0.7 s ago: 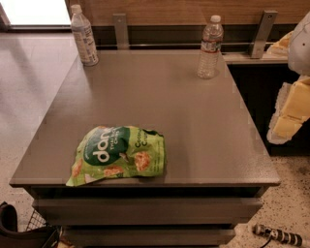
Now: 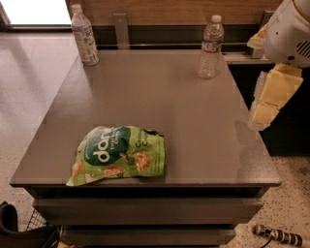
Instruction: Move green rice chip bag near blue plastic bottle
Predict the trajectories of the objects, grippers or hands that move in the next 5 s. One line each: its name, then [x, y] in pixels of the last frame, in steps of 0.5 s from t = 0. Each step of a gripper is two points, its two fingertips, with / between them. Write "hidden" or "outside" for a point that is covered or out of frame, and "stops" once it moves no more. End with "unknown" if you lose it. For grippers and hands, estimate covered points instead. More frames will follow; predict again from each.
green rice chip bag: [119, 154] [119, 154] [119, 154] [119, 154] [119, 154] [118, 155] [116, 156] [116, 155] [117, 148] [118, 126] [119, 81]
robot gripper with yellow fingers: [257, 127]/[249, 45] [220, 123]/[218, 45] [185, 139]/[187, 62] [151, 164]/[158, 85] [130, 178]/[139, 101] [120, 183]/[129, 117] [123, 173]/[129, 140] [123, 172]/[127, 147] [124, 163]/[128, 139] [124, 139]/[128, 117] [124, 93]/[127, 74]

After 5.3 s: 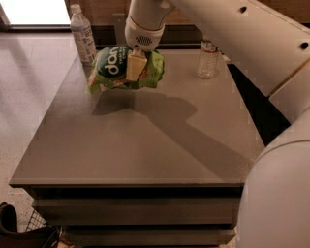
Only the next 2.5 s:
green rice chip bag: [126, 69] [134, 56] [132, 48] [125, 48] [122, 50] [121, 51]
robot gripper with yellow fingers: [131, 81]/[134, 65] [138, 68]/[140, 55] [136, 61]/[138, 49] [128, 60]/[131, 48] [124, 62]/[127, 50] [124, 63]/[127, 51]

